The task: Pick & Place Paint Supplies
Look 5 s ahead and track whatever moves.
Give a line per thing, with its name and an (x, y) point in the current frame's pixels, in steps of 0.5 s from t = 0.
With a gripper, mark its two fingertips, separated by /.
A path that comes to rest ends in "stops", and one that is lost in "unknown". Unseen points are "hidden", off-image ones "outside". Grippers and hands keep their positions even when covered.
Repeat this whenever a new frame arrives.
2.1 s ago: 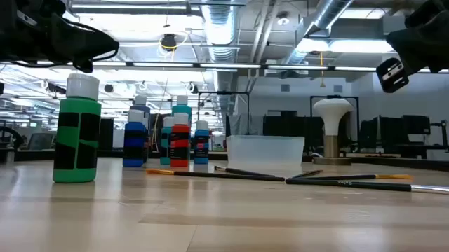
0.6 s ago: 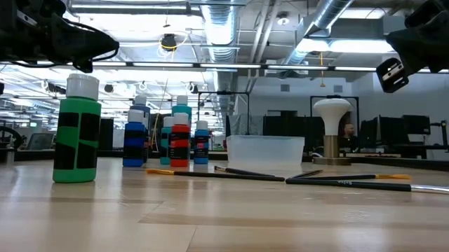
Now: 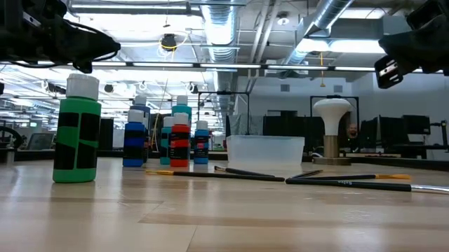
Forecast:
large turquoise paint bottle: (182, 130) (182, 130) (182, 130) (182, 130) (182, 130) (182, 130) (182, 130) (182, 130) (181, 130) (185, 117) (194, 87)
robot's right gripper: (381, 45)/(380, 46) (381, 42)/(380, 43) outside outside outside/(293, 13) (215, 17)/(224, 27) (172, 57)/(184, 65) (169, 94)/(182, 99) (171, 105)/(183, 108) (175, 105)/(181, 107) (177, 99)/(182, 101)

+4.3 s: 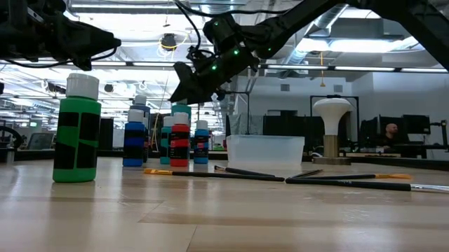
large turquoise paint bottle: (181, 130) (190, 99) (199, 69) (233, 35) (272, 42) (276, 74) (277, 91) (277, 109) (277, 127) (275, 130) (275, 133)
robot's right gripper: (171, 101)/(181, 104) (176, 104)/(181, 106) (179, 76)/(184, 79) (231, 12)/(235, 15) (267, 22)/(270, 25) (275, 51)/(278, 55) (269, 76)/(272, 79) (269, 87)/(273, 89) (268, 102)/(272, 103) (265, 110)/(269, 111) (266, 112)/(271, 113)

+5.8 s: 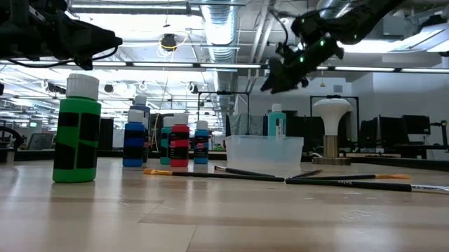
robot's left gripper: (117, 39)/(117, 39) (118, 38)/(118, 38) (113, 9)/(113, 9) outside outside outside outside (131, 40)/(140, 35) (138, 80)/(146, 76) (140, 95)/(147, 90) (146, 102)/(153, 99)
robot's right gripper: (259, 88)/(269, 91) (261, 8)/(267, 20) outside outside outside outside outside outside outside outside outside

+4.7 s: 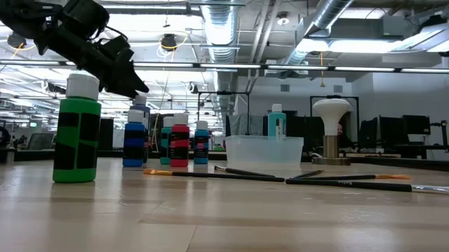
large purple paint bottle: (140, 130) (140, 130) (141, 129) (184, 108) (228, 87) (253, 96) (254, 115) (253, 122) (253, 122) (254, 125) (256, 130)
robot's left gripper: (140, 96)/(148, 92) (148, 104)/(153, 102) (149, 102)/(150, 102) (177, 42)/(177, 41) (238, 40)/(238, 40) (261, 71)/(261, 71) (263, 94)/(263, 94) (262, 94)/(262, 94) (260, 93)/(260, 93) (263, 98)/(263, 98) (263, 101)/(263, 101)

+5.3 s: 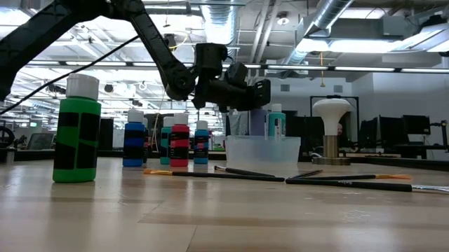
small light blue paint bottle: (201, 143) (201, 143) (201, 143) (201, 143) (201, 143) (201, 143) (201, 143) (201, 143) (202, 143) (204, 106) (214, 99)
robot's left gripper: (265, 102)/(265, 102) (264, 103)/(266, 102) (259, 85)/(268, 82) (208, 52)/(216, 44) (203, 102)/(208, 98) (203, 121)/(206, 120) (203, 122)/(205, 122) (204, 128)/(205, 127) (205, 126)/(205, 126) (206, 91)/(206, 91) (215, 64)/(215, 64)

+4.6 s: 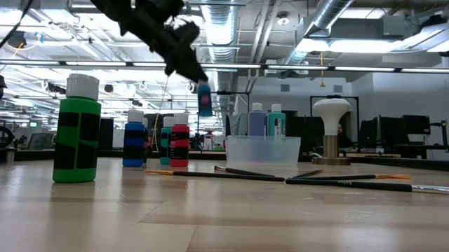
small light blue paint bottle: (204, 97) (217, 99) (229, 102) (241, 115) (243, 132) stops
robot's left gripper: (207, 79)/(207, 79) (220, 62)/(220, 62) (235, 88)/(235, 88) (246, 98)/(246, 98) (249, 116)/(249, 116) stops

